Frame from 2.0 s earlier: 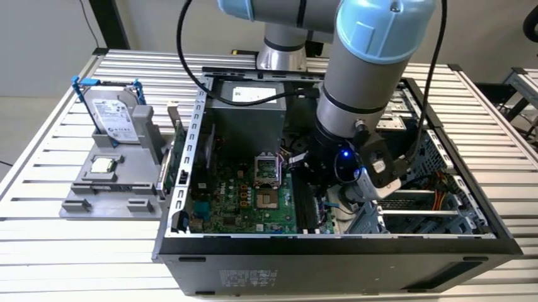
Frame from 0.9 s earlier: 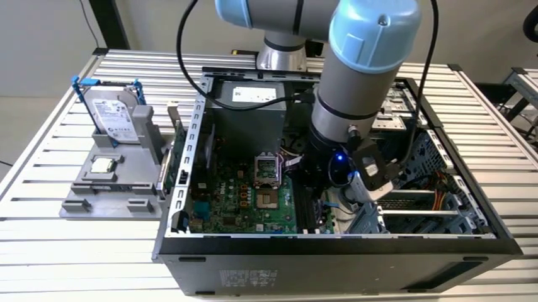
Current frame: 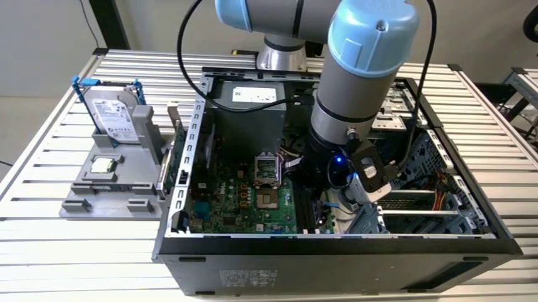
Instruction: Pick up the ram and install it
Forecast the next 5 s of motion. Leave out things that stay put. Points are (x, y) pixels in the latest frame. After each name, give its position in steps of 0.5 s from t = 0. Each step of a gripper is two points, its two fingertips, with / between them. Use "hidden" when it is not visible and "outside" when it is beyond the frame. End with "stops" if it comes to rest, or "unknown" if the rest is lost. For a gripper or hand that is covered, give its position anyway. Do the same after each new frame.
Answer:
gripper: (315, 195)/(315, 195) (315, 195)/(315, 195) (315, 195)/(315, 195) (314, 196)/(314, 196) (314, 196)/(314, 196) (314, 196)/(314, 196) (314, 197)/(314, 197) (314, 197)/(314, 197) (338, 194)/(292, 193) (341, 188)/(293, 187) (345, 181)/(295, 180)

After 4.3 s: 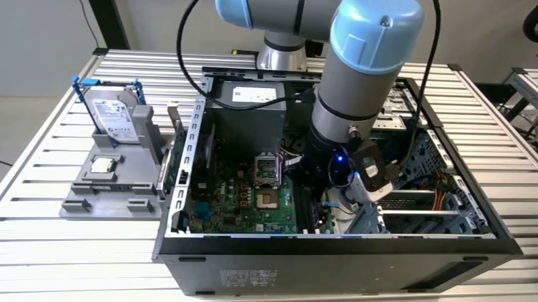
gripper: (340, 190)/(293, 190) (344, 183)/(294, 182) (345, 181)/(295, 180) (319, 184)/(319, 184) stops

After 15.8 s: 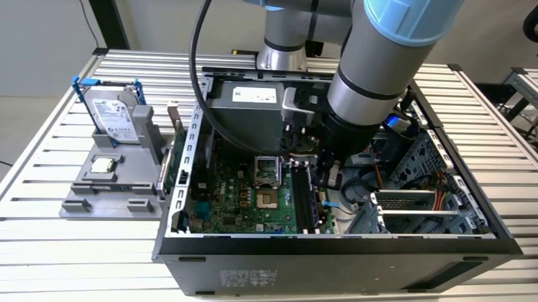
gripper: (317, 181)/(317, 181) (316, 183)/(316, 183) (316, 185)/(316, 185) (316, 187)/(316, 187) (315, 190)/(315, 190) (314, 193)/(314, 193) (315, 188)/(315, 188) (318, 180)/(318, 180) (321, 172)/(321, 172) (323, 168)/(323, 168) (323, 168)/(323, 168)

